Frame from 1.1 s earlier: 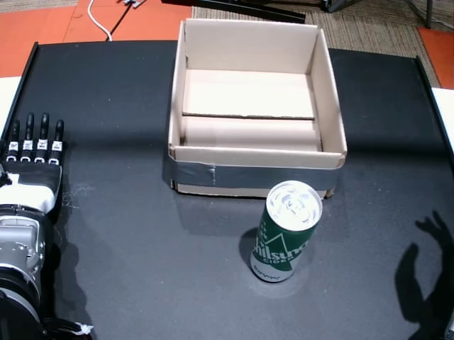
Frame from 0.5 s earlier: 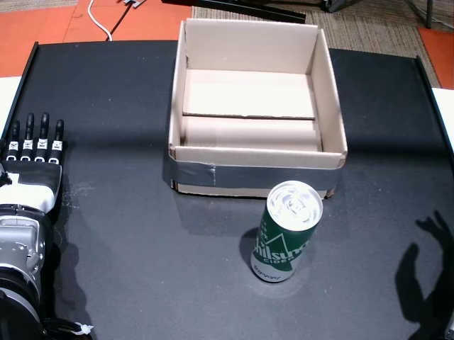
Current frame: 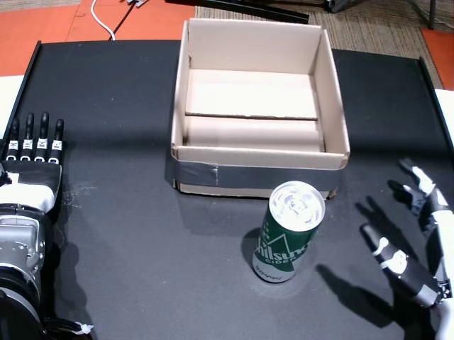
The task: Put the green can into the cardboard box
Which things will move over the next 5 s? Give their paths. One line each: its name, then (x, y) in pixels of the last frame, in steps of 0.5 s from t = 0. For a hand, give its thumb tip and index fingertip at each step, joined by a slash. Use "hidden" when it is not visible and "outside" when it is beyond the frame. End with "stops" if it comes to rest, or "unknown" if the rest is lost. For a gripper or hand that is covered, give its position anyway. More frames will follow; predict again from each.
green soda can: (285, 232) (285, 232) (285, 232) (285, 230) (284, 224) (283, 217) (288, 195) (290, 164) (359, 36) hidden hidden
left robot hand: (2, 143)/(16, 120) (3, 142)/(17, 119) (4, 141)/(18, 118) (5, 140)/(19, 118) (4, 141)/(18, 118) (2, 142)/(17, 119) (2, 142)/(16, 119) (3, 142)/(17, 119) (6, 141)/(20, 118) (8, 139)/(23, 118) (11, 139)/(26, 118)
right robot hand: (364, 227)/(402, 161) (341, 232)/(361, 159) (318, 237)/(319, 156) (295, 242)/(285, 156) (270, 242)/(280, 165) (245, 243)/(274, 175) (243, 214)/(273, 154) (237, 179)/(273, 118) outside outside outside

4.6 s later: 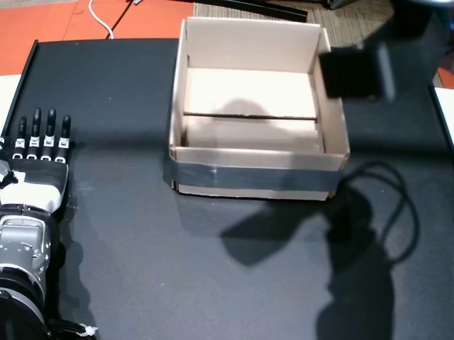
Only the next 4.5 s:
green soda can: hidden hidden hidden (251, 44) (243, 63) (235, 82) (227, 101) (214, 103) (204, 103) (201, 103)
left robot hand: (8, 139)/(23, 118) (11, 139)/(26, 118) (14, 138)/(29, 118) (16, 138)/(31, 118) (17, 138)/(31, 118) (17, 138)/(32, 117) (17, 138)/(32, 116) (17, 138)/(31, 110) (14, 137)/(30, 110) (11, 136)/(26, 110)
right robot hand: outside outside outside (193, 50)/(213, 32) (192, 55)/(221, 39) (190, 59)/(229, 46) (189, 64)/(238, 53) (189, 42)/(226, 37) outside (381, 127)/(417, 35)

